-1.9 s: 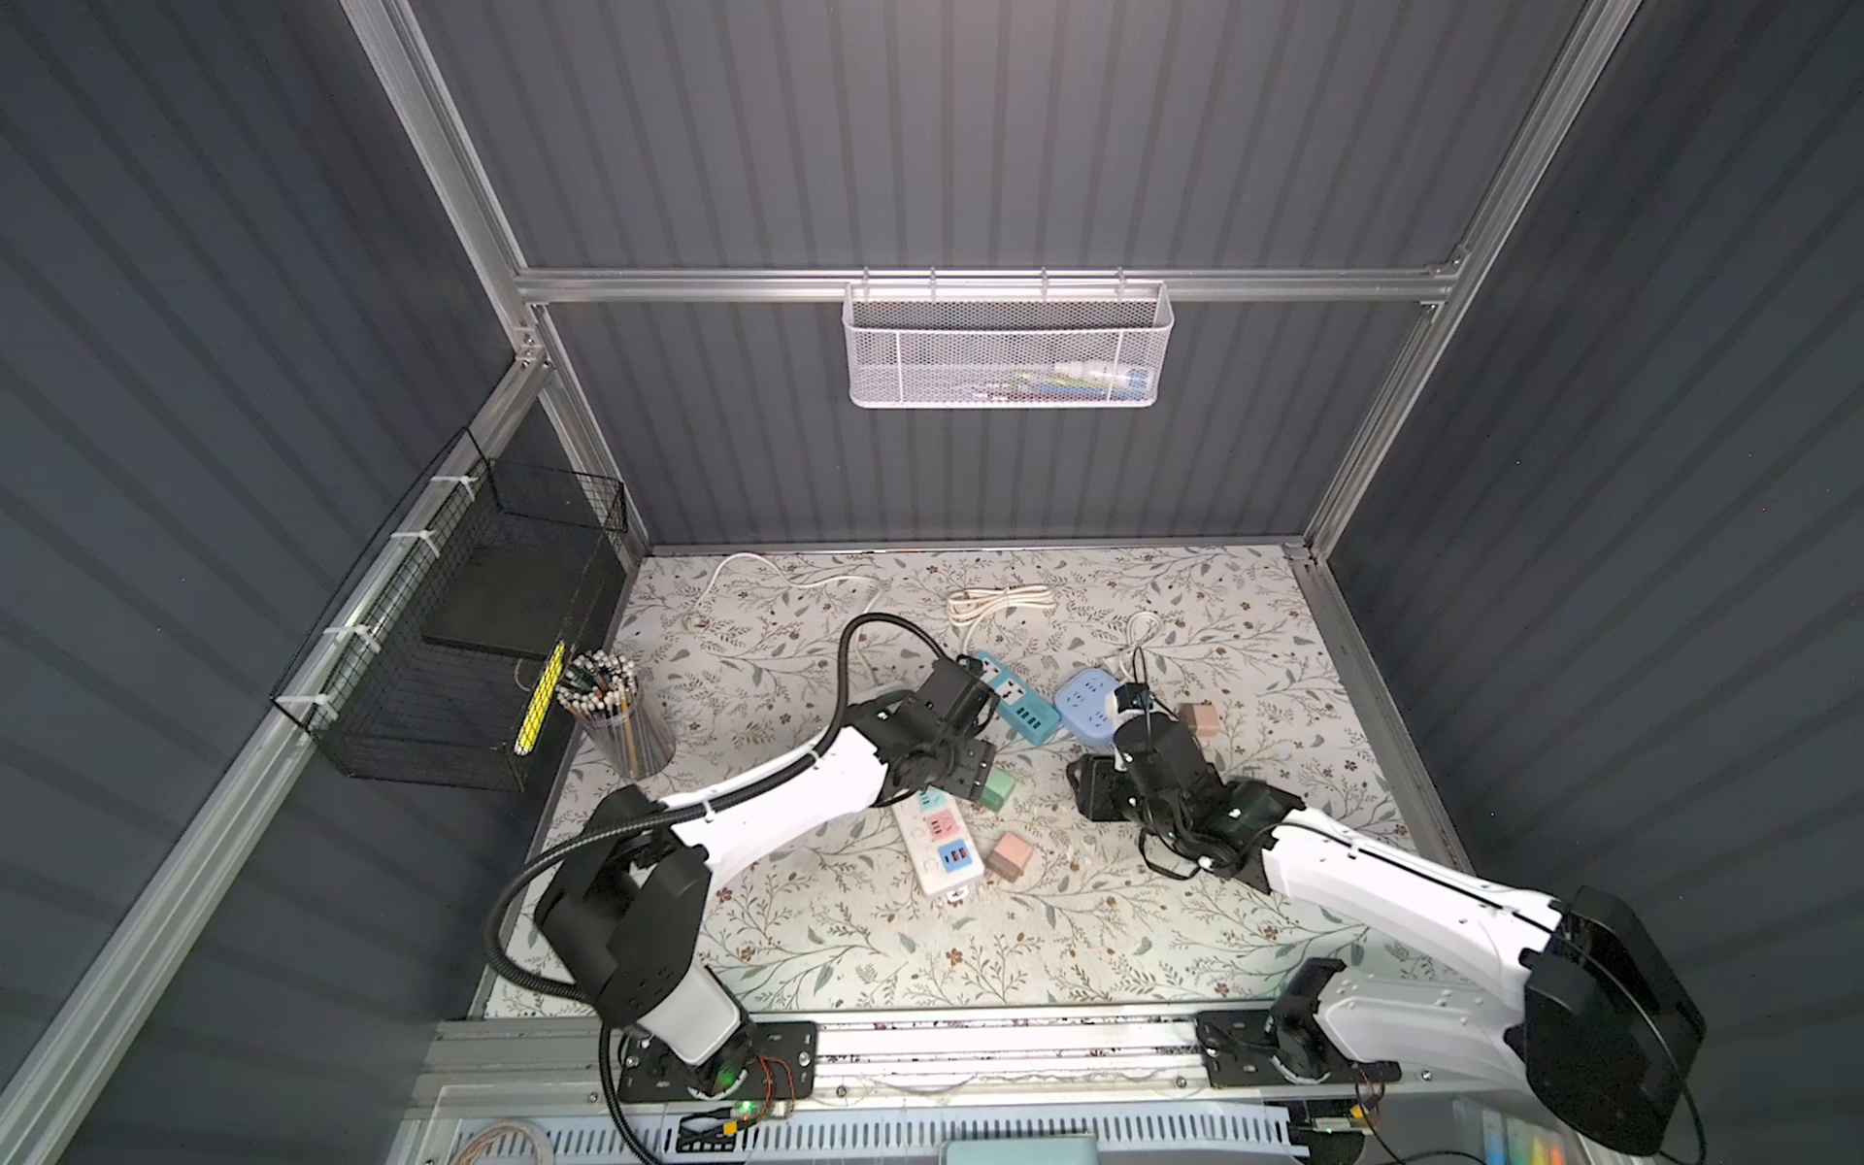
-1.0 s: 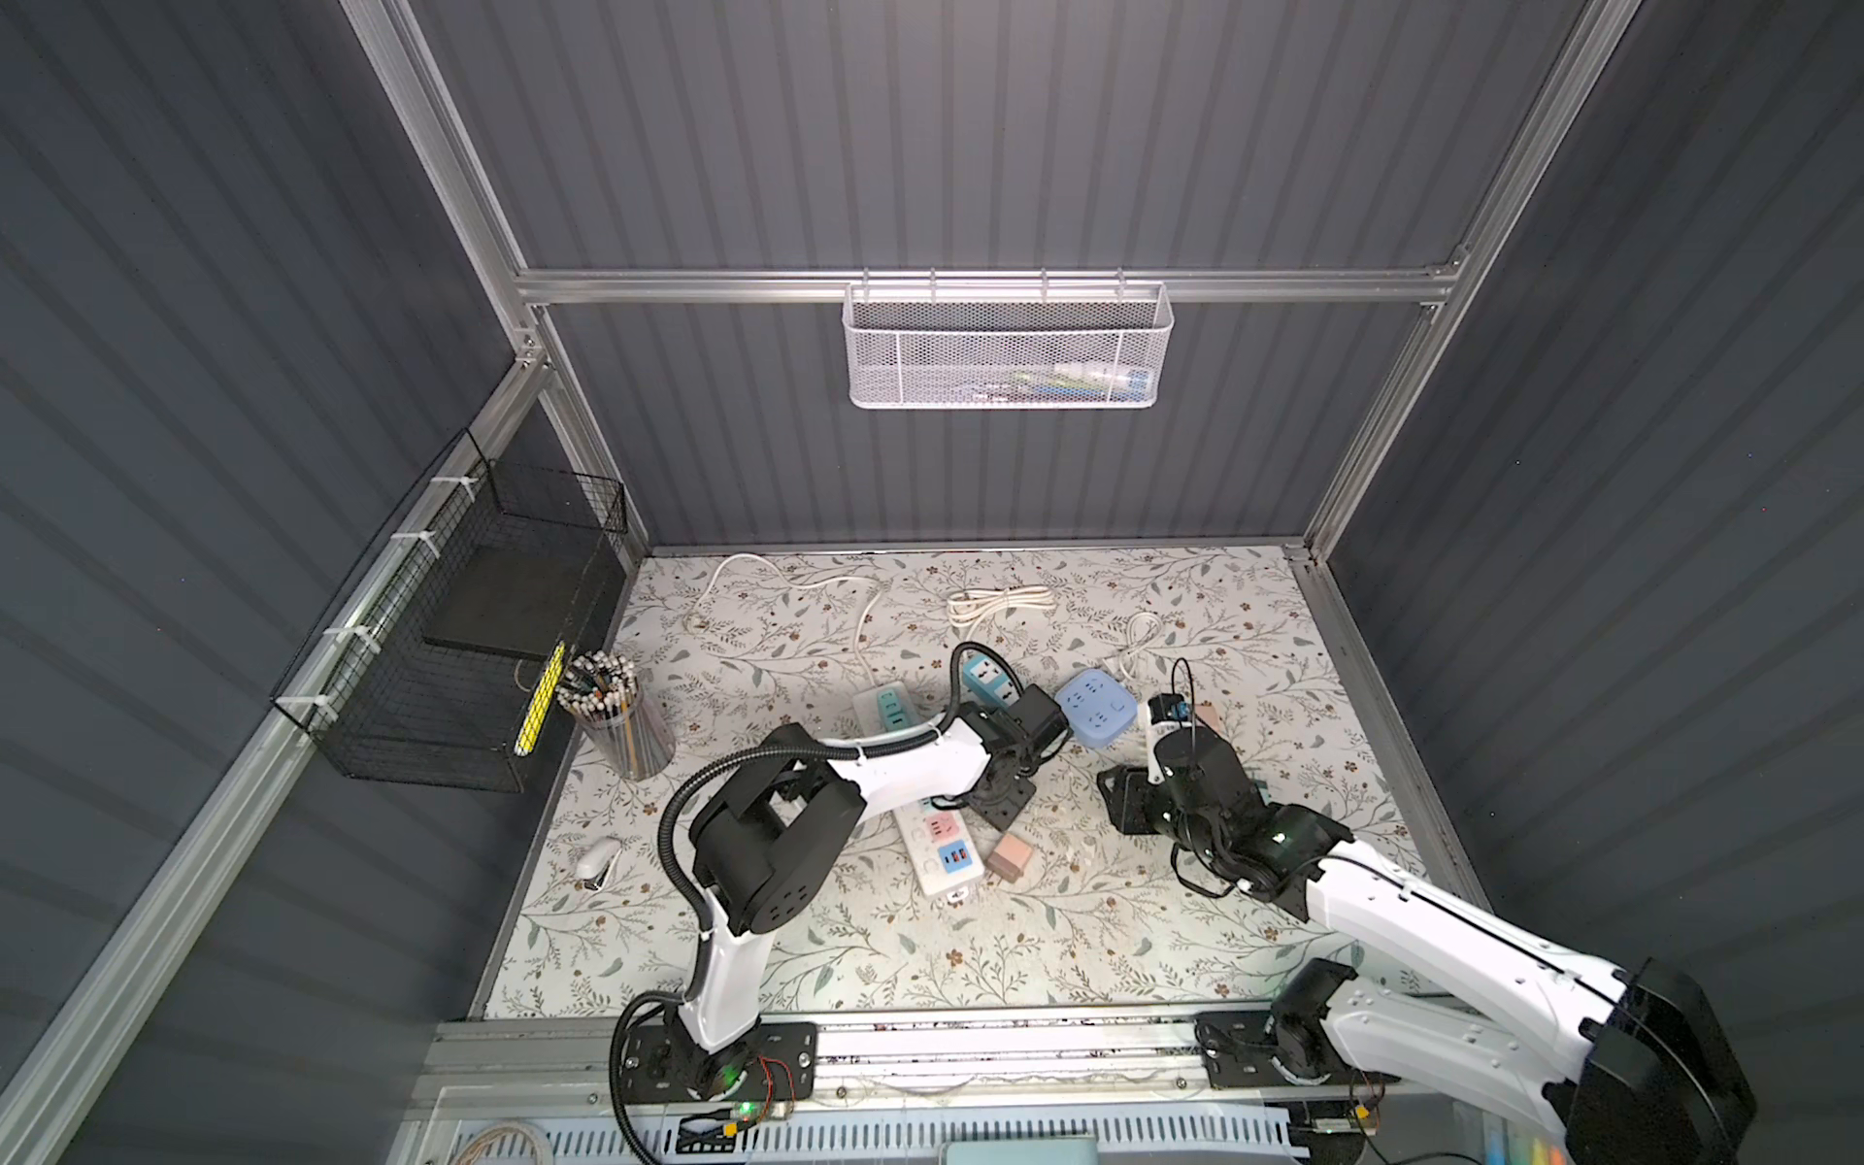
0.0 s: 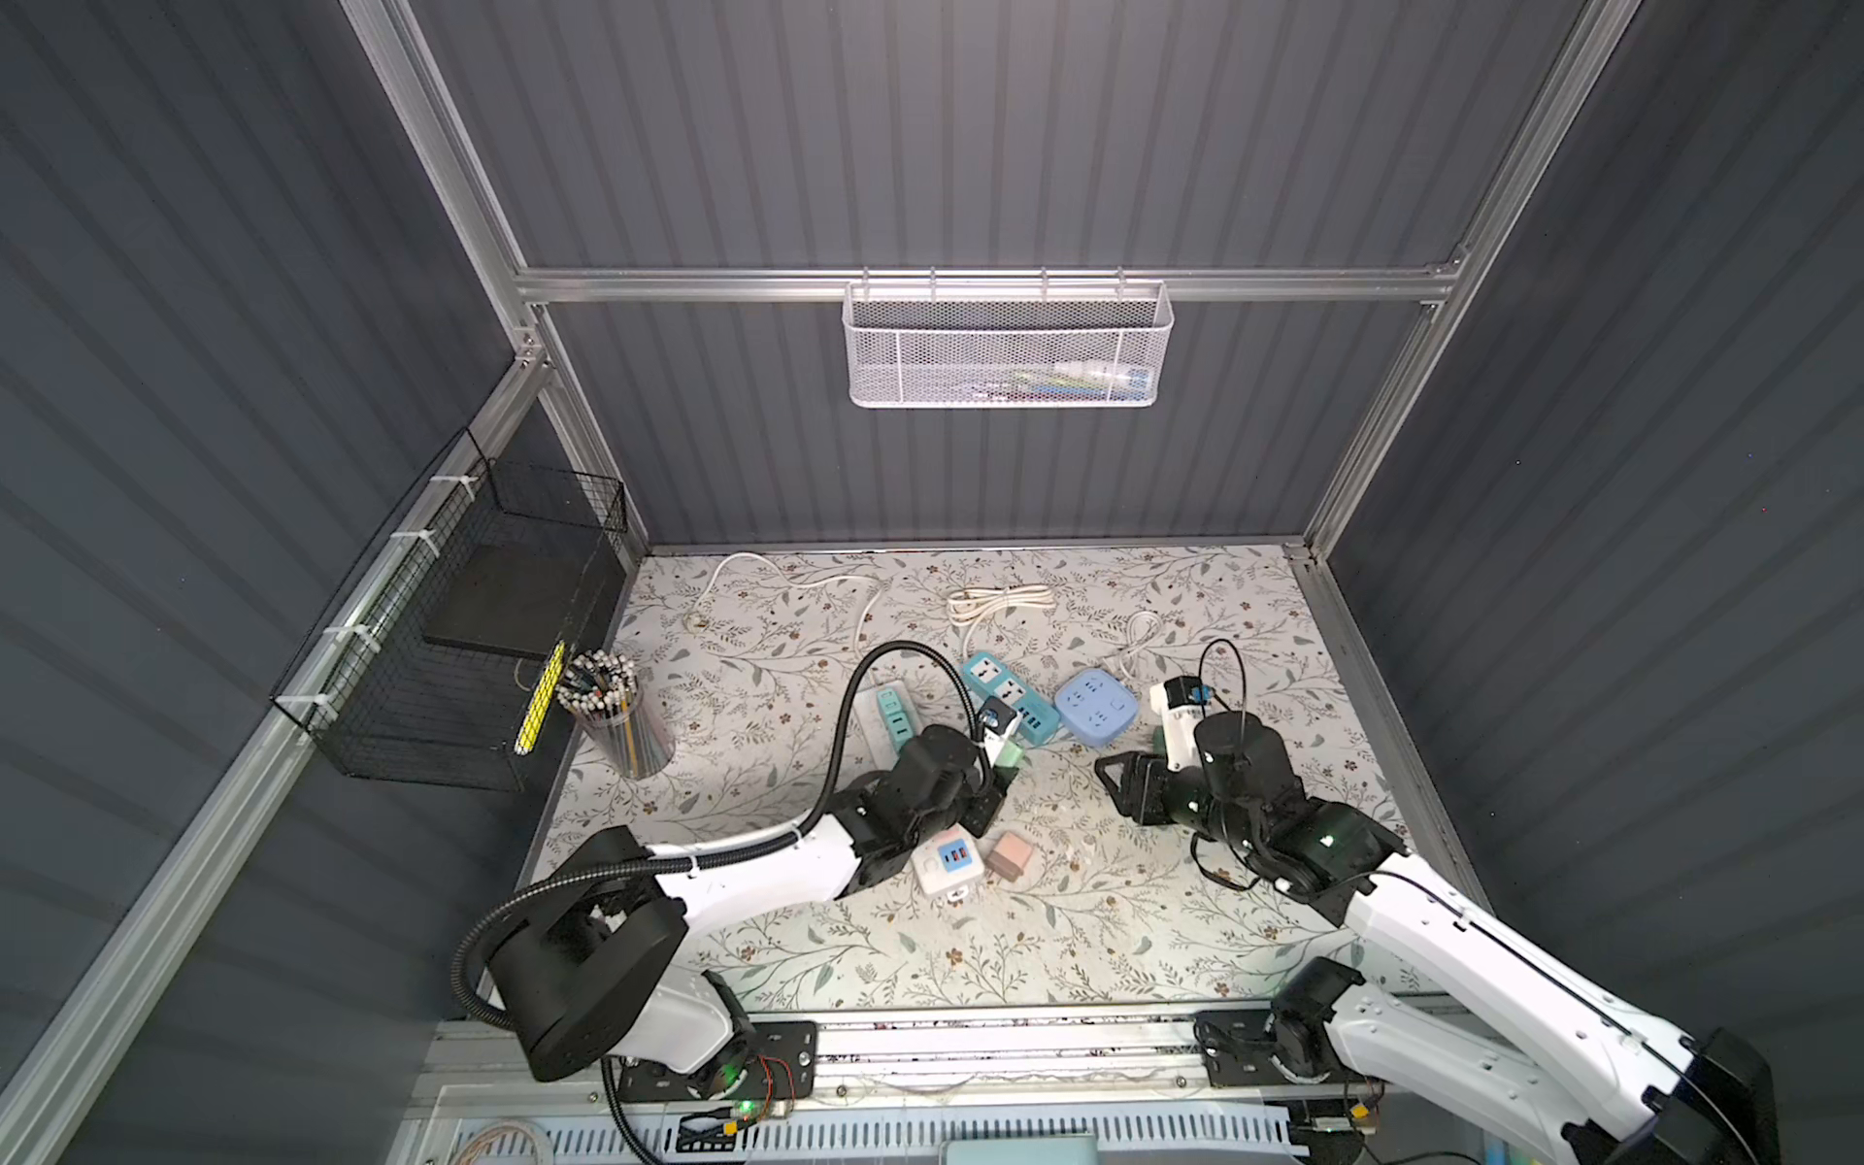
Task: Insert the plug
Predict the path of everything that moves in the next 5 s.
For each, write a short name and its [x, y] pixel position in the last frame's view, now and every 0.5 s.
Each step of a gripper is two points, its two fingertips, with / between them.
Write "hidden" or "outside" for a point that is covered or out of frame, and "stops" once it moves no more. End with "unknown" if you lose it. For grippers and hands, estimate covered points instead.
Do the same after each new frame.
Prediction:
green plug adapter: [1008, 754] [1029, 751] [1034, 751] [1034, 749] [1018, 738] [943, 742] hidden hidden hidden hidden hidden
robot's left gripper: [991, 751]/[1016, 771] [1020, 736]/[1044, 761] [1021, 738]/[1045, 764] [1020, 741]/[1043, 767] [949, 719]/[1006, 757] [776, 796]/[853, 769] [744, 820]/[817, 783] stops
robot's right gripper: [1096, 766]/[1129, 766] [1036, 747]/[1063, 744] [1025, 750]/[1043, 748] [1020, 745]/[1034, 743] [1011, 736]/[1025, 733] [929, 744]/[946, 736] [906, 758]/[924, 750] stops

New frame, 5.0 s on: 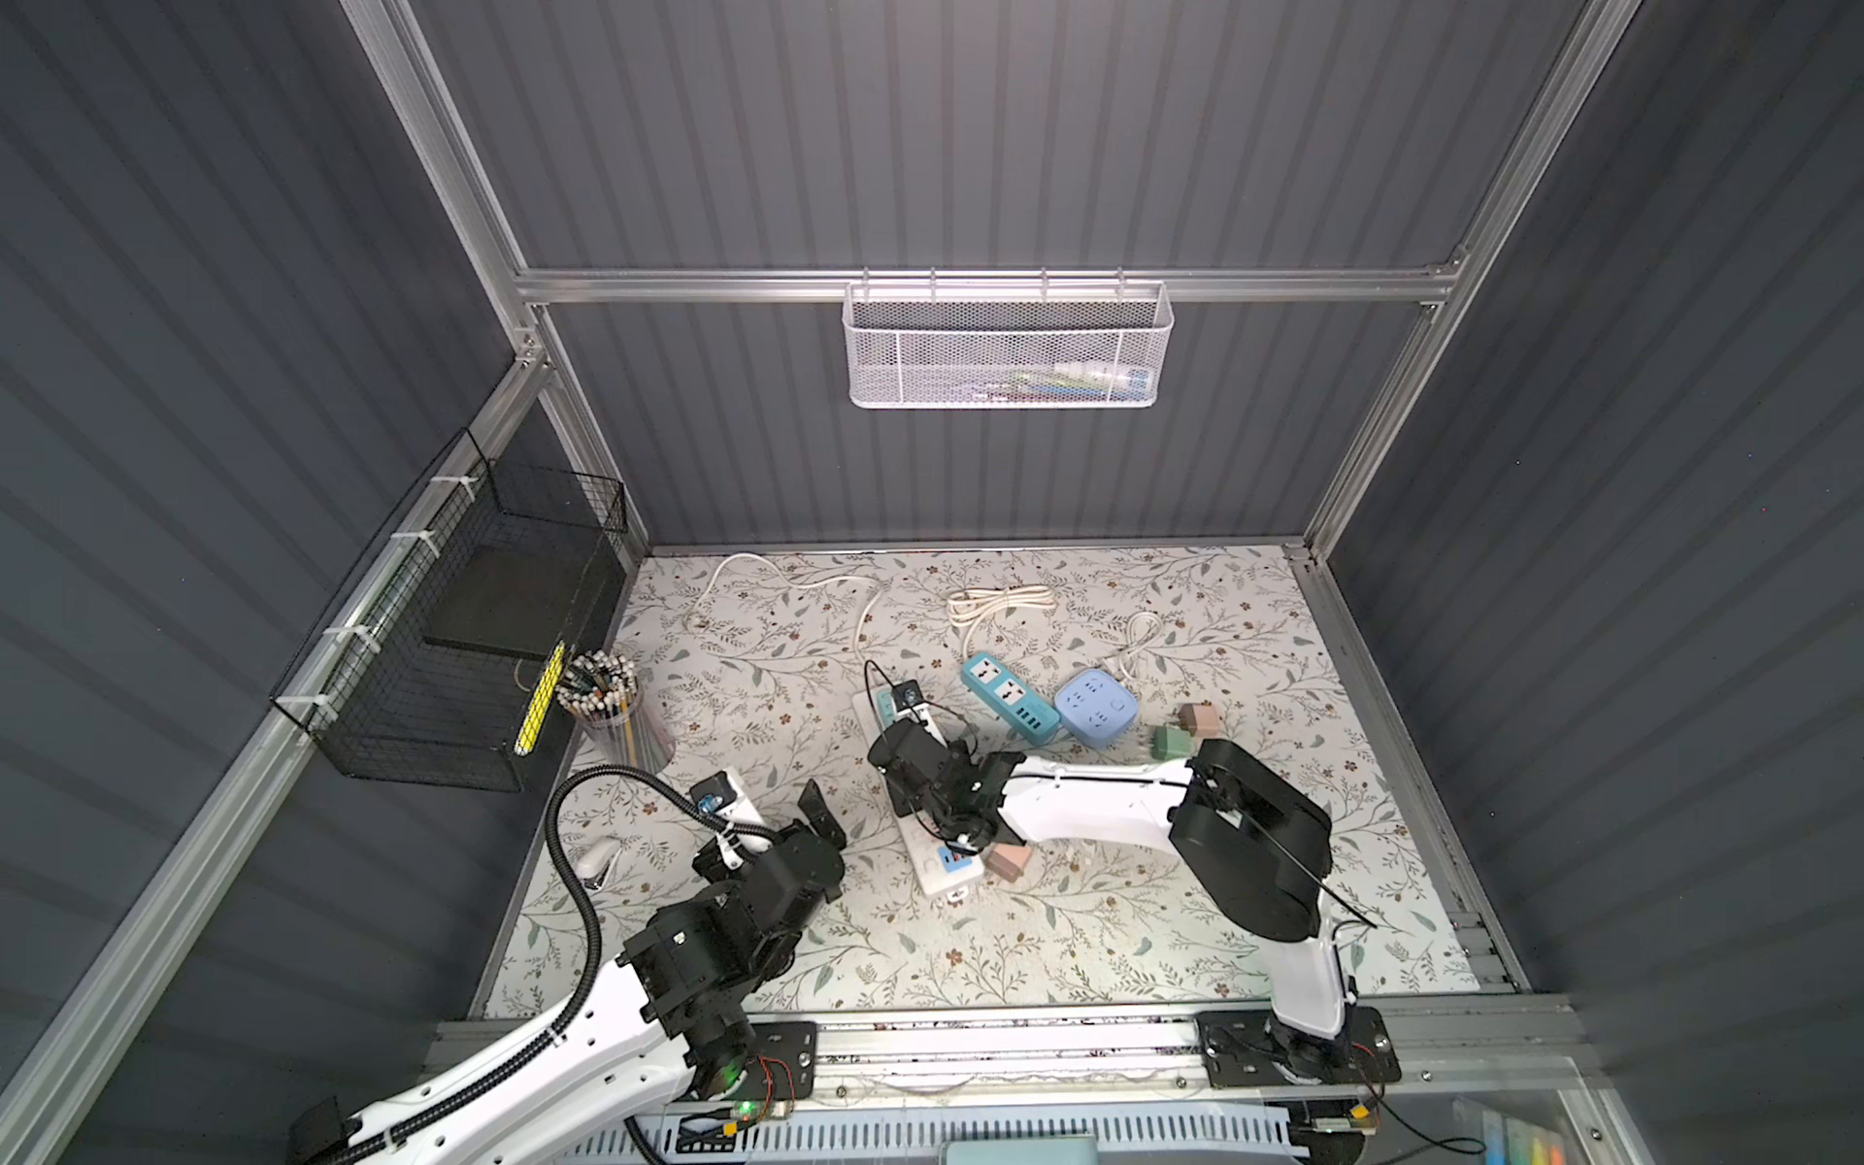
robot's left gripper: [740, 821]/[815, 785] [740, 822]/[814, 786] [740, 803]/[817, 769] [746, 789]/[826, 759] [762, 775]/[845, 753] [816, 742]/[901, 741] [824, 740]/[909, 740] [822, 737]/[906, 737] [825, 739]/[909, 740] [837, 736]/[920, 738] [846, 735]/[929, 739]
robot's right gripper: [900, 762]/[919, 755] [898, 762]/[919, 755] [874, 731]/[923, 711] [902, 740]/[946, 722] [912, 743]/[958, 725] [1007, 783]/[1061, 784] [997, 838]/[1050, 850] [992, 839]/[1034, 851] [997, 845]/[1031, 855] [1027, 808]/[1057, 818] [1009, 815]/[1053, 831]

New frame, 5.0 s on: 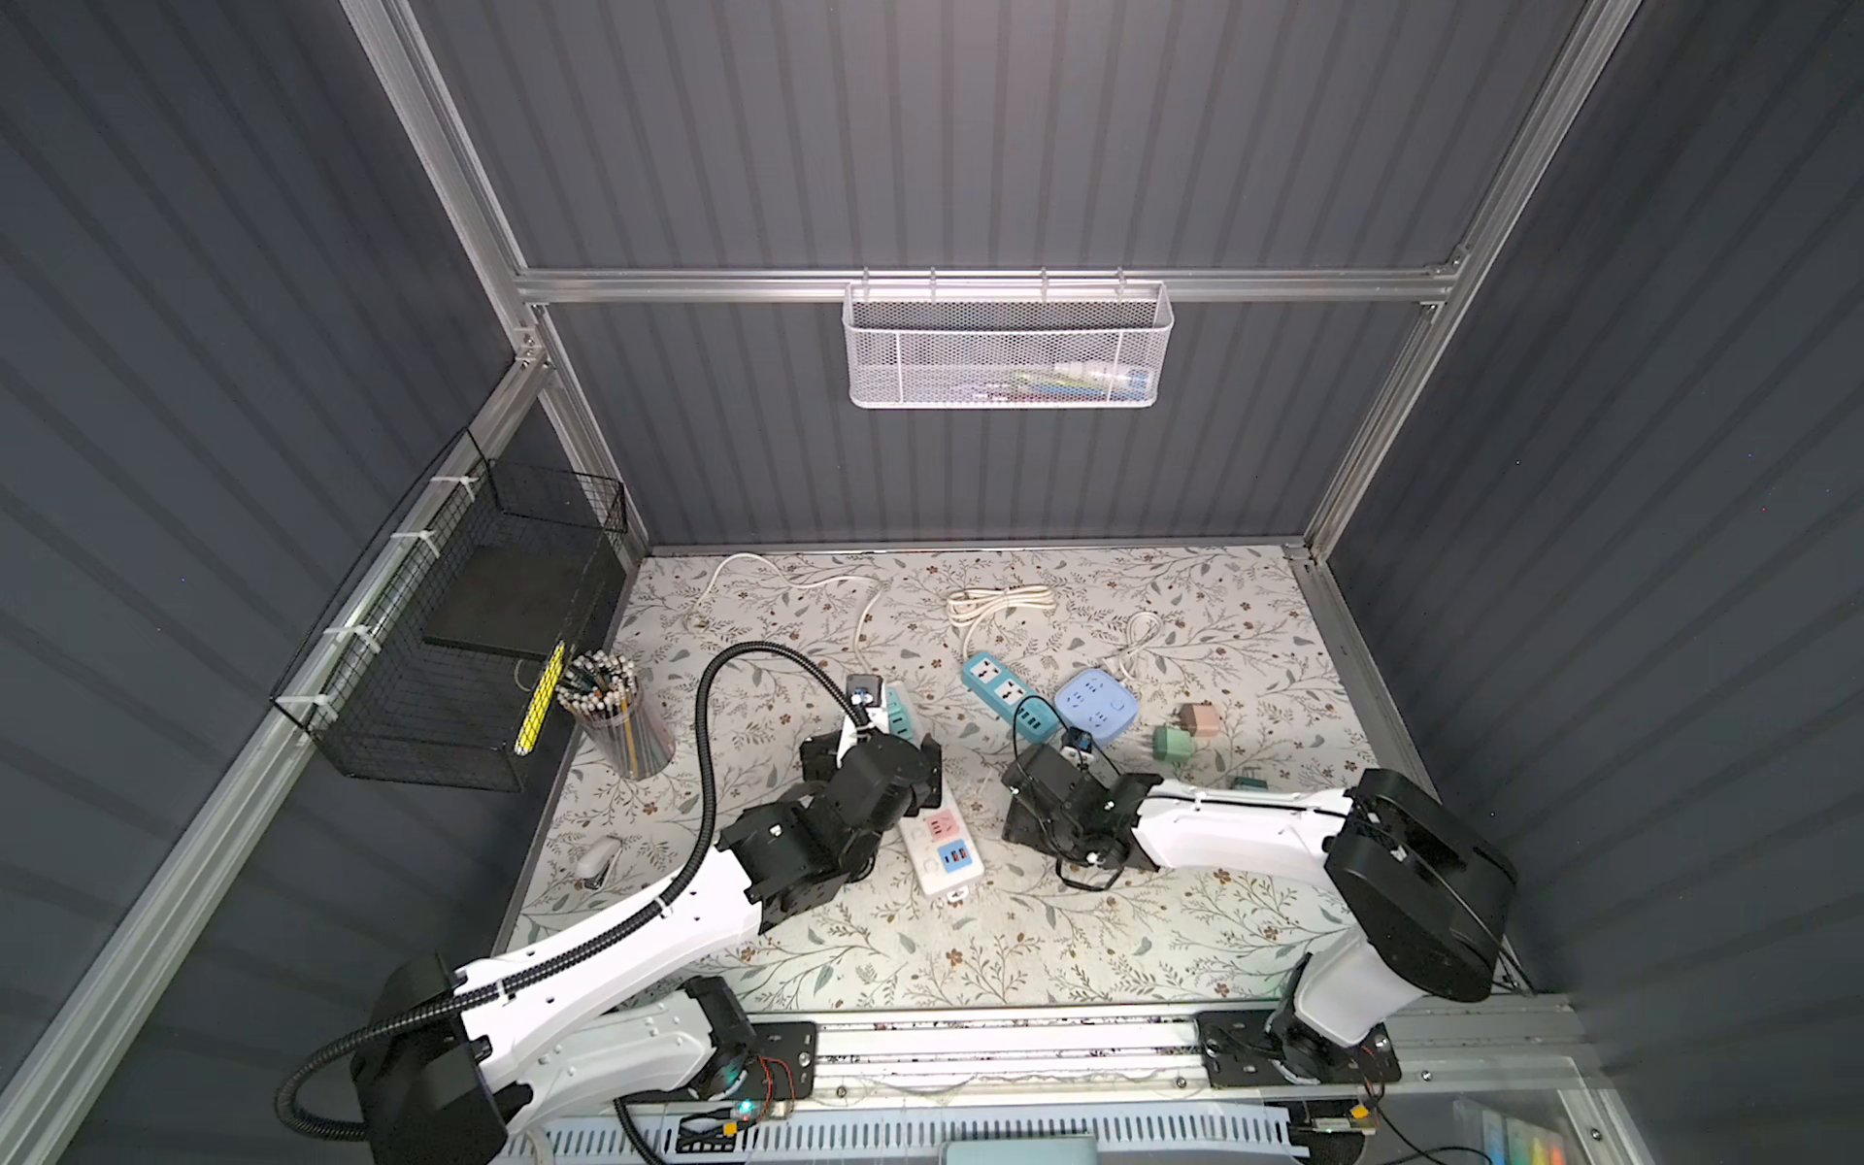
pink plug adapter: hidden [1025, 807] [1025, 807] [1025, 807] hidden hidden hidden [1048, 772] stops
robot's left gripper: [846, 735]/[929, 739] [863, 723]/[945, 730] [896, 705]/[974, 719] [997, 757]/[1038, 785] [1004, 796]/[1043, 830] [1010, 800]/[1035, 820] [1008, 787]/[1032, 808] [1031, 762]/[1053, 788] [1035, 755]/[1057, 783] [1036, 762]/[1058, 789] [926, 731]/[995, 762]
robot's right gripper: [1009, 815]/[1054, 831] [1024, 782]/[1072, 797] [1110, 758]/[1176, 775] [1136, 769]/[1175, 775] [1135, 768]/[1179, 774] [1134, 773]/[1178, 779] [1135, 772]/[1172, 778] [1080, 752]/[1112, 752] [1039, 769]/[1063, 766] [1030, 771]/[1044, 768] [1034, 757]/[1049, 754]

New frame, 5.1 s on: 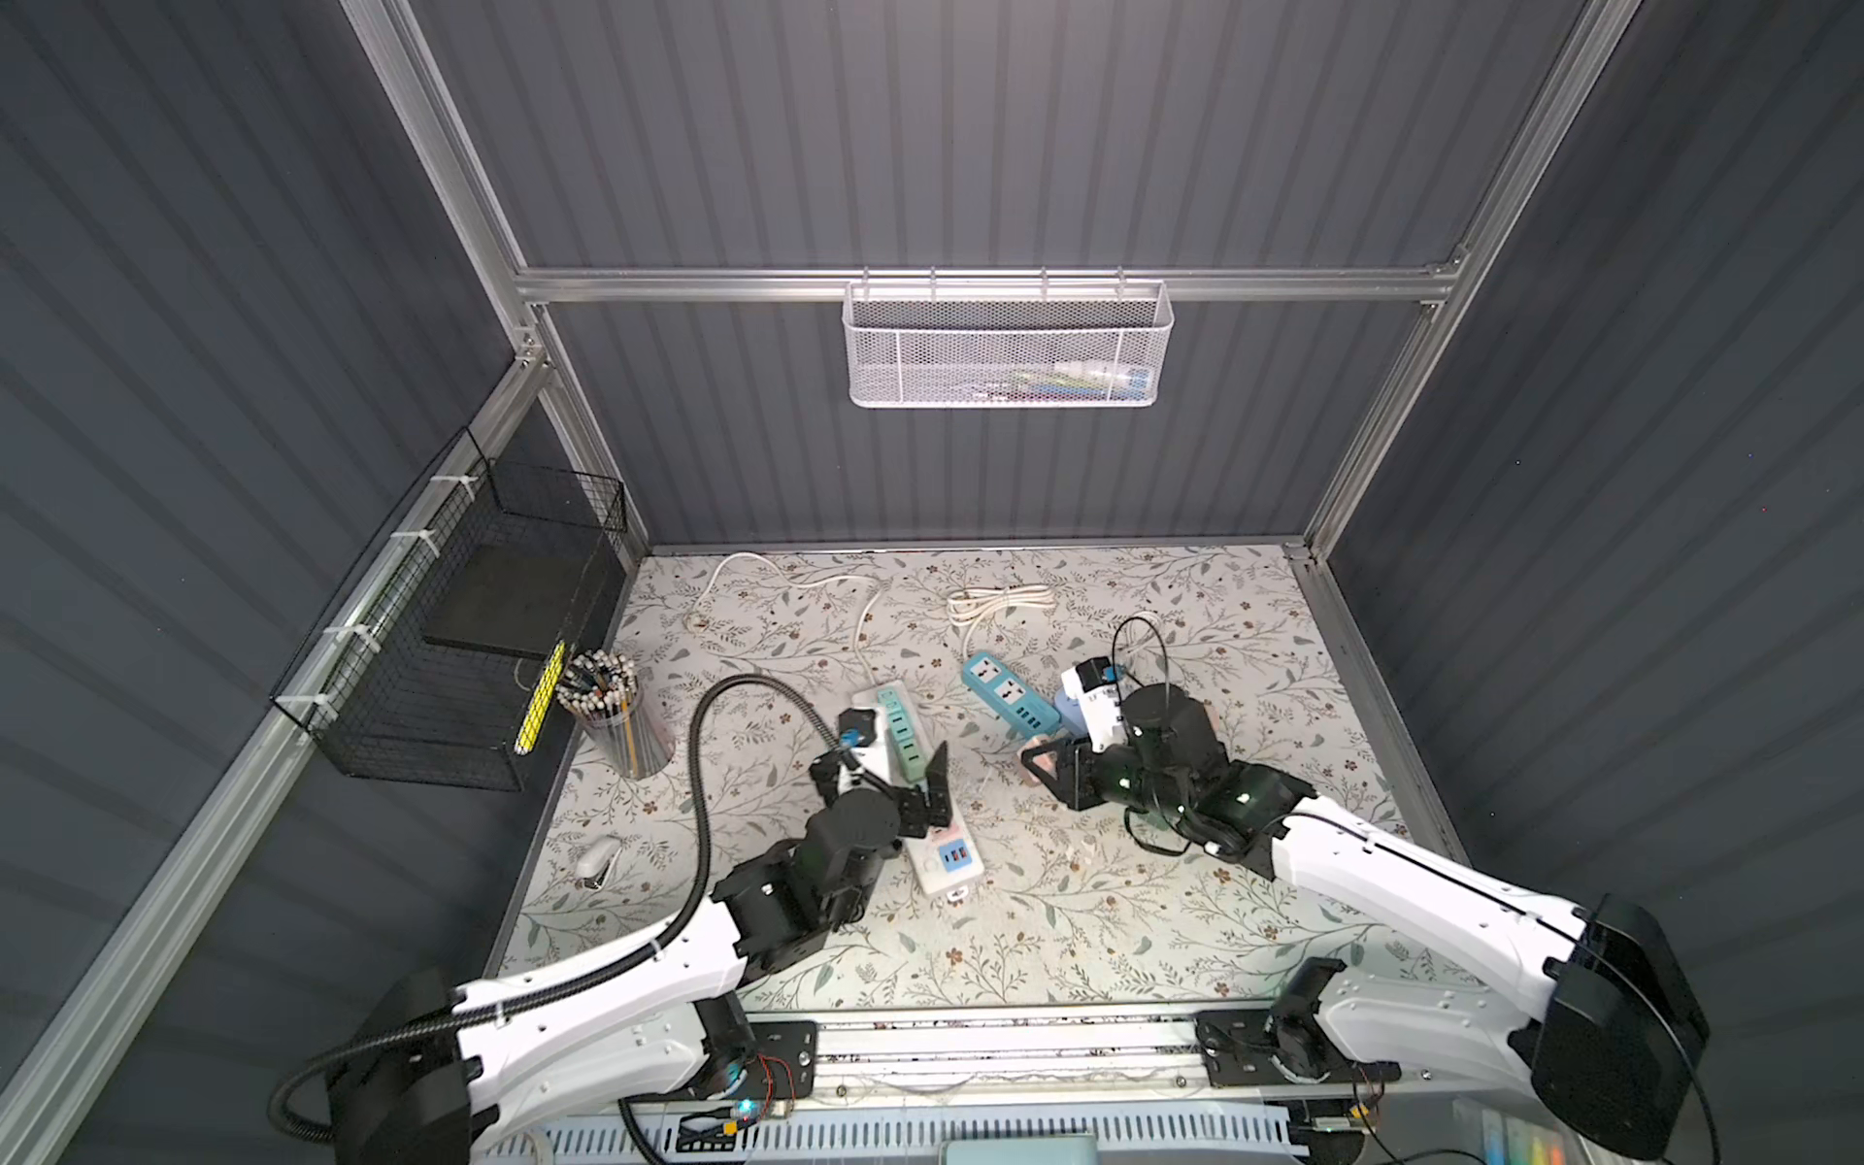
pink plug adapter: [1043, 763] [955, 783] hidden hidden hidden hidden hidden hidden hidden hidden [923, 786]
robot's left gripper: [862, 740]/[942, 746] [741, 817]/[810, 772] [738, 818]/[809, 774] [734, 813]/[807, 772] [733, 813]/[807, 772] [741, 812]/[815, 773] [741, 811]/[815, 773] [741, 809]/[815, 771] [750, 796]/[827, 761] [773, 773]/[853, 746] [859, 687]/[944, 688]
robot's right gripper: [1023, 760]/[1038, 756] [944, 783]/[962, 776] [915, 784]/[934, 779] [916, 784]/[935, 778] [911, 785]/[931, 779] [910, 790]/[930, 783] [905, 795]/[932, 785] [892, 779]/[930, 764] [913, 783]/[947, 771] [924, 775]/[967, 760] [1125, 767]/[1184, 780]

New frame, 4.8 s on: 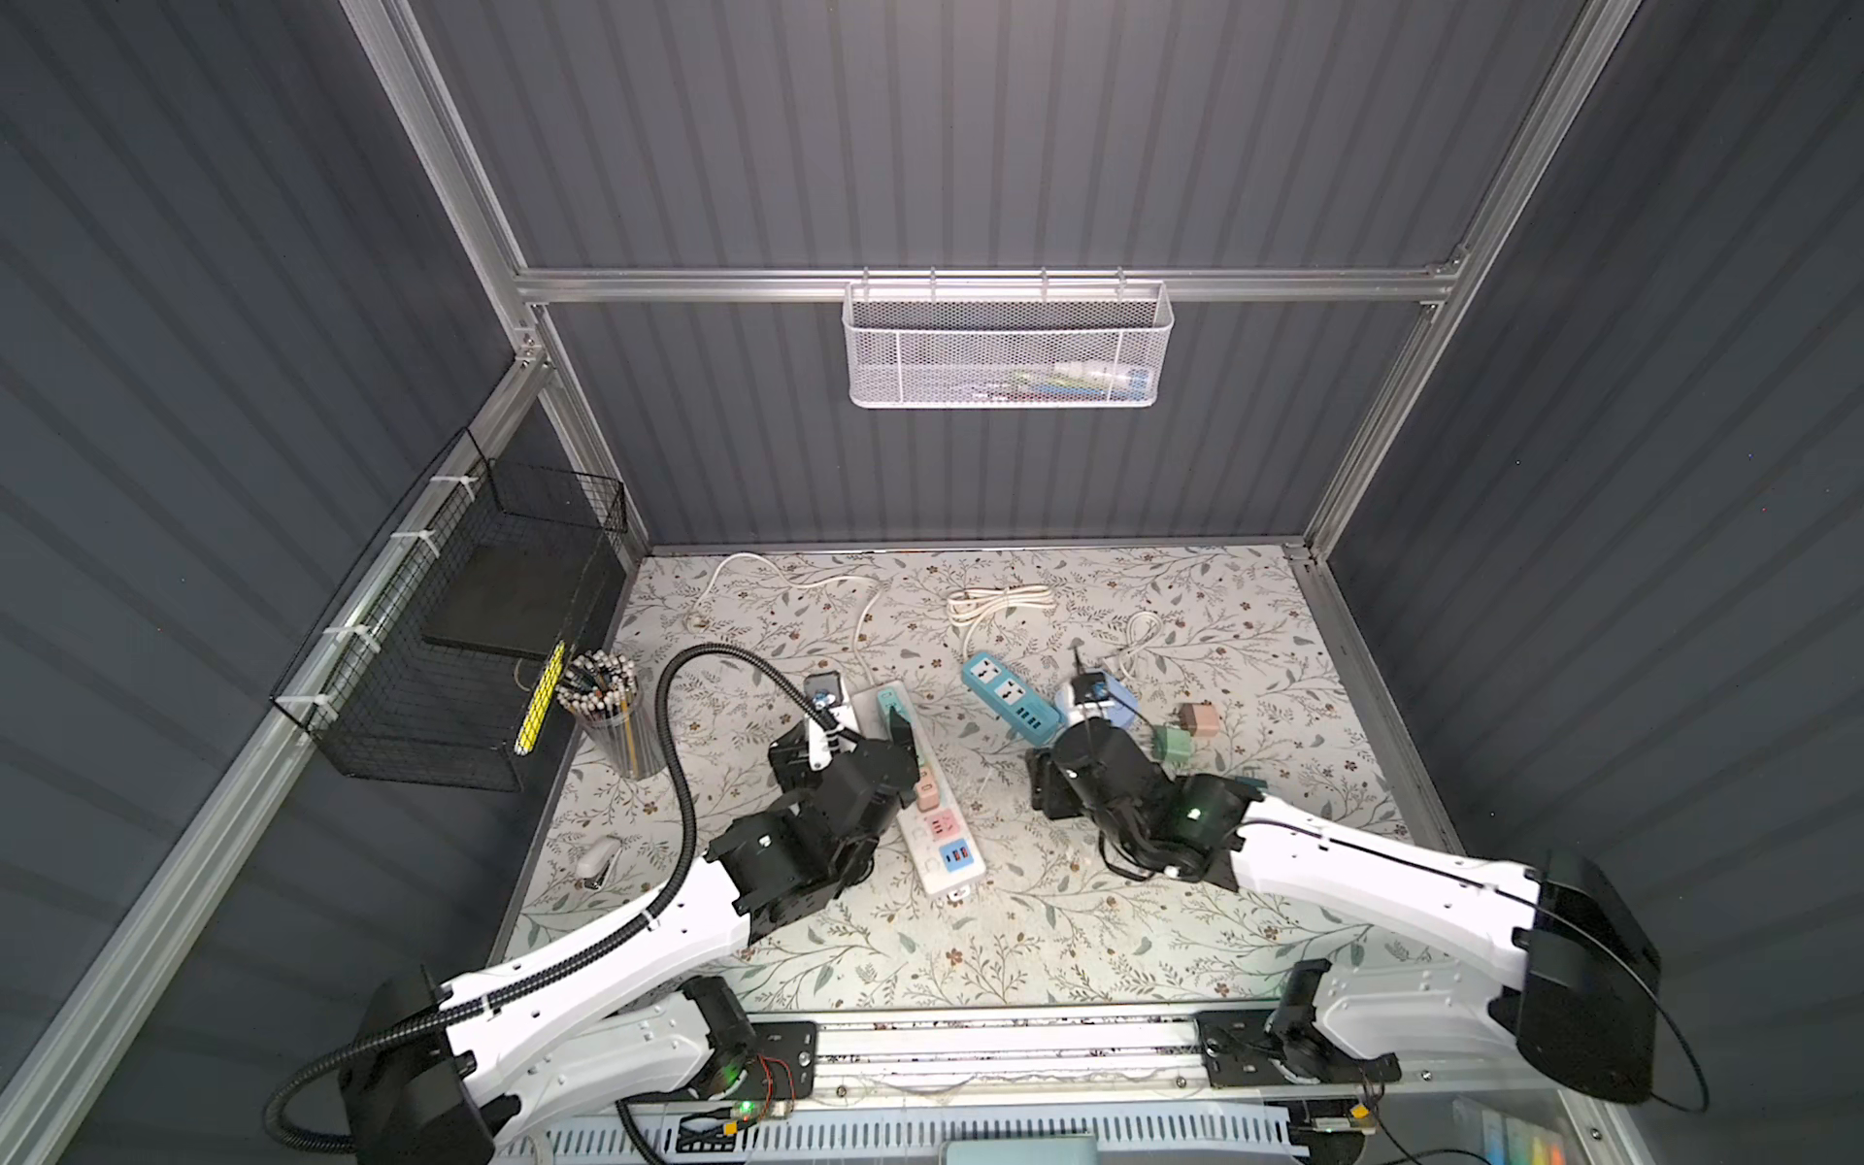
green plug adapter: hidden [1156, 801] hidden hidden hidden hidden [1043, 830] hidden hidden hidden [1019, 792]
robot's left gripper: [807, 723]/[891, 711] [897, 705]/[977, 713] [897, 729]/[975, 736] [895, 729]/[973, 737] [890, 732]/[968, 740] [887, 732]/[966, 739] [968, 756]/[1026, 784] [1014, 800]/[1055, 837] [1019, 816]/[1051, 847] [1020, 821]/[1042, 843] [1008, 786]/[1032, 810]
robot's right gripper: [1029, 756]/[1080, 751] [1159, 796]/[1217, 821] [1140, 804]/[1183, 823] [1141, 802]/[1170, 815] [1048, 830]/[1083, 839] [1010, 831]/[1055, 847] [1095, 784]/[1146, 799] [1130, 783]/[1166, 790] [1131, 789]/[1163, 795] [1132, 789]/[1164, 794] [1100, 783]/[1127, 786]

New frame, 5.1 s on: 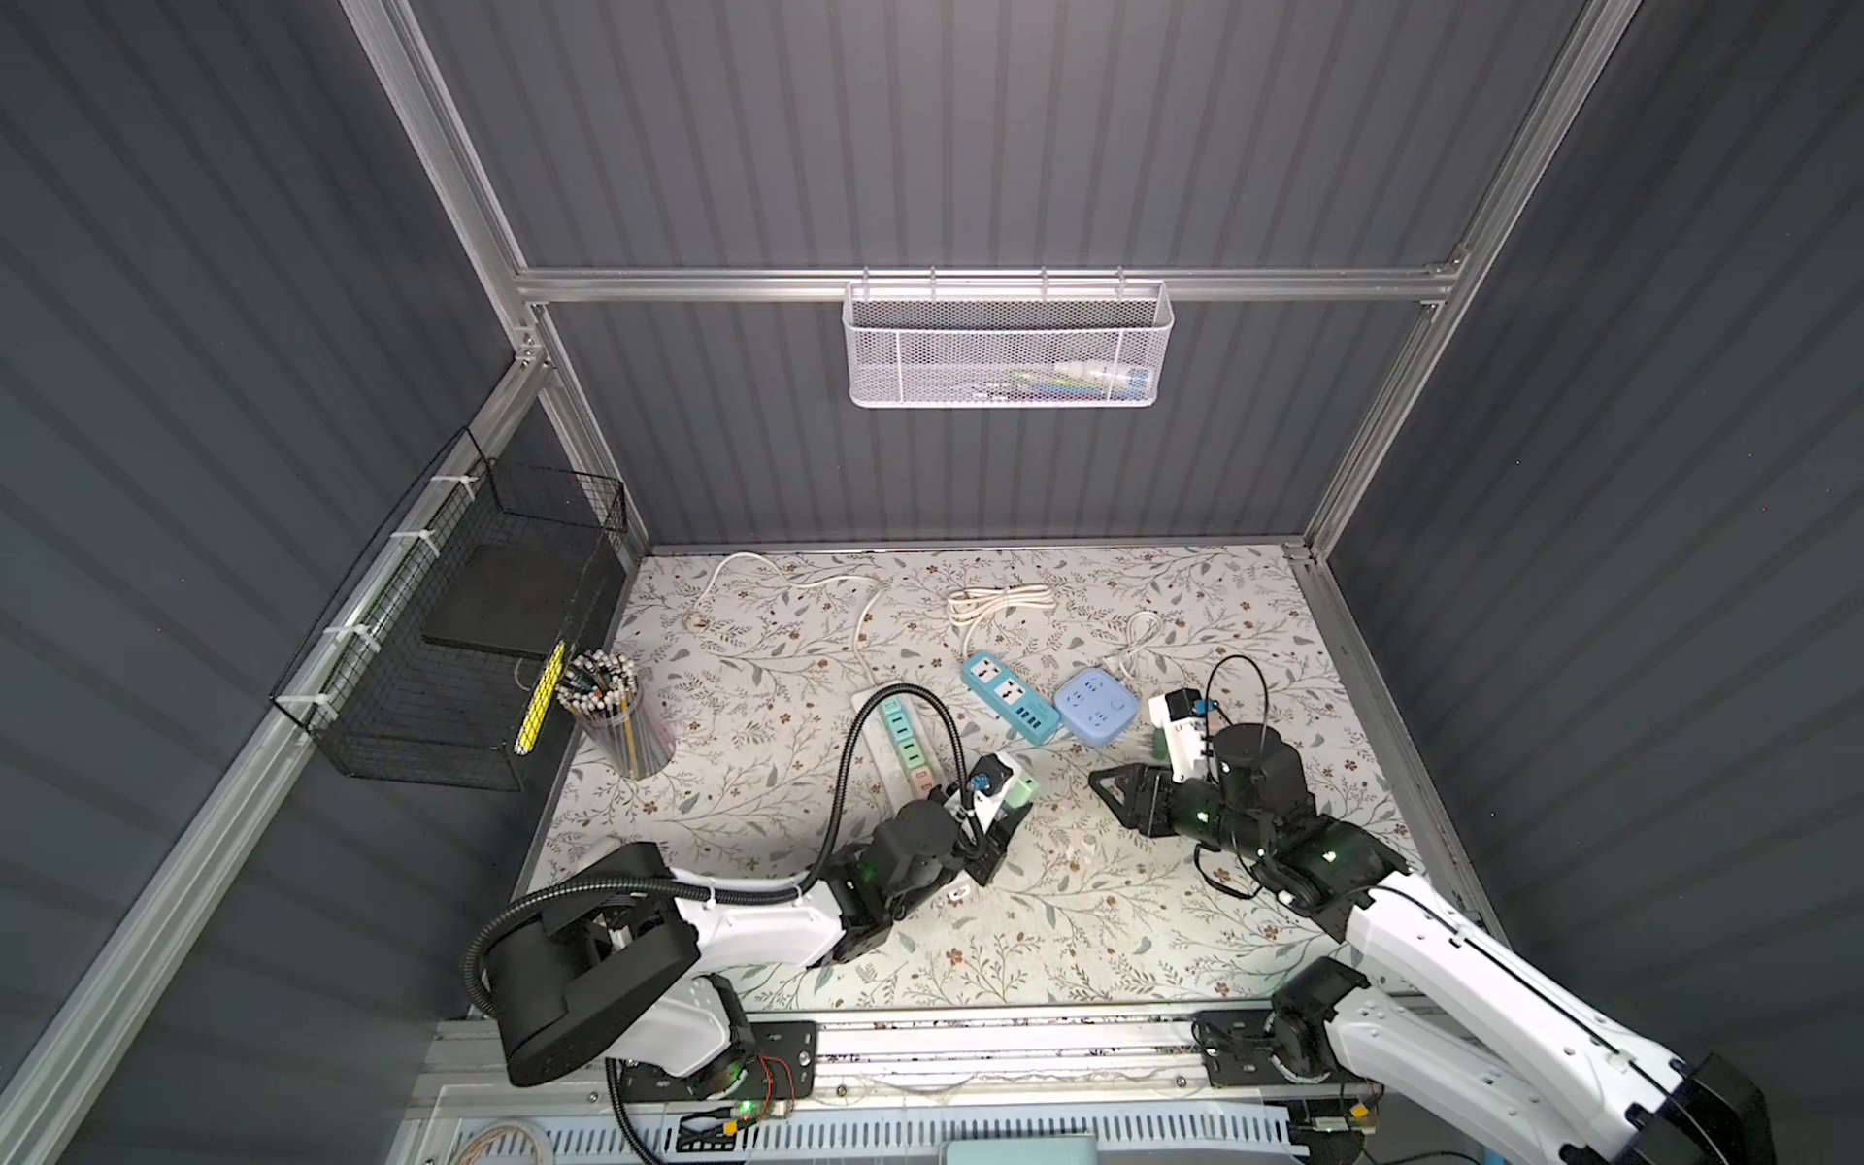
green plug adapter: [1019, 792] [1015, 769] [1007, 764] [980, 766] [950, 810] stops
robot's left gripper: [1005, 782]/[1030, 805] [1009, 759]/[1036, 781] [1002, 758]/[1032, 780] [852, 747]/[922, 749] [767, 789]/[840, 767] [766, 788]/[837, 767] [759, 788]/[830, 766] stops
robot's right gripper: [1090, 780]/[1115, 780] [1016, 776]/[1041, 764] [1003, 762]/[1016, 757] [969, 773]/[984, 764] [938, 818]/[956, 808] stops

